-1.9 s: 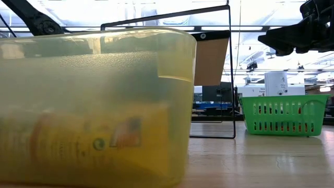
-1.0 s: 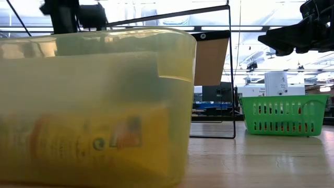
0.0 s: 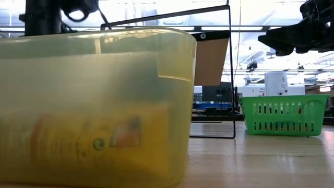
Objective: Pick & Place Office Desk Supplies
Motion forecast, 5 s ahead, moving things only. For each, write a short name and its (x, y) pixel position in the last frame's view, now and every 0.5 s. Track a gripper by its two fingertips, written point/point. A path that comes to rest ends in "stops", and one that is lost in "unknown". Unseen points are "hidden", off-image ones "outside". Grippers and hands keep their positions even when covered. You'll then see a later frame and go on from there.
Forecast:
robot's left gripper: (45, 83)/(47, 83) (41, 100)/(45, 99) (40, 98)/(52, 95) (68, 69)/(77, 68) (75, 89)/(83, 88) (76, 99)/(85, 98) (76, 110)/(84, 110) (75, 113)/(83, 113) (74, 113)/(82, 113) (72, 114)/(80, 114) (66, 114)/(74, 115)

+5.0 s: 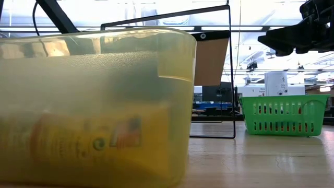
robot's left gripper: (66, 114)/(74, 115) (66, 117)/(74, 118) (71, 118)/(71, 118) (74, 106)/(75, 106) (85, 79)/(86, 79) (58, 64)/(59, 63) (38, 74)/(39, 73) (35, 99)/(36, 99) (31, 102)/(38, 102) (31, 90)/(41, 88) (49, 68)/(58, 66)

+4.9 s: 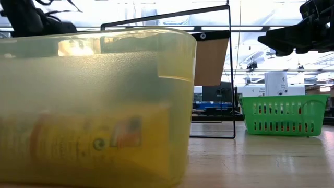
robot's left gripper: (49, 67)/(58, 65) (58, 78)/(67, 79) (61, 96)/(67, 98) (60, 104)/(65, 107) (62, 106)/(67, 108) (60, 112)/(64, 115) (63, 113)/(67, 116) (65, 115)/(66, 115) (60, 106)/(61, 106) (72, 87)/(73, 87) (76, 94)/(76, 94)

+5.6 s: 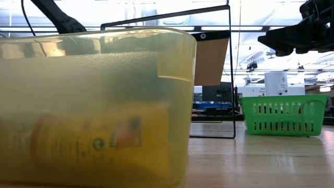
robot's left gripper: (66, 105)/(74, 107) (56, 109)/(63, 112) (52, 115)/(58, 118) (55, 114)/(60, 117) (54, 114)/(60, 116) (55, 114)/(61, 116) (56, 115)/(61, 117) (60, 117)/(61, 117) (60, 116)/(61, 116) (68, 98)/(70, 98) (66, 66)/(67, 65)

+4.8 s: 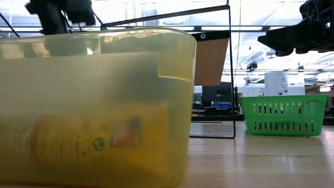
robot's left gripper: (73, 78)/(75, 78) (34, 57)/(36, 56) (12, 81)/(15, 81) (10, 96)/(18, 95) (9, 95)/(29, 93) (79, 57)/(87, 54) (125, 27)/(129, 25) (93, 40)/(98, 37) (26, 78)/(38, 78) (5, 108)/(18, 108) (5, 118)/(12, 118)

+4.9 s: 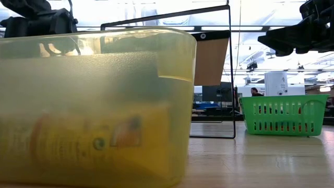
teal plastic container: hidden hidden (25, 62) (65, 48) (106, 47) hidden hidden hidden hidden hidden hidden
robot's left gripper: (4, 118)/(13, 118) (9, 116)/(10, 116) (16, 79)/(17, 79) (62, 38)/(62, 37) (105, 47)/(105, 47) (131, 55)/(131, 55) (157, 53)/(157, 53) (160, 55)/(160, 55) (159, 65)/(159, 65) (158, 67)/(160, 67) (154, 62)/(161, 59)

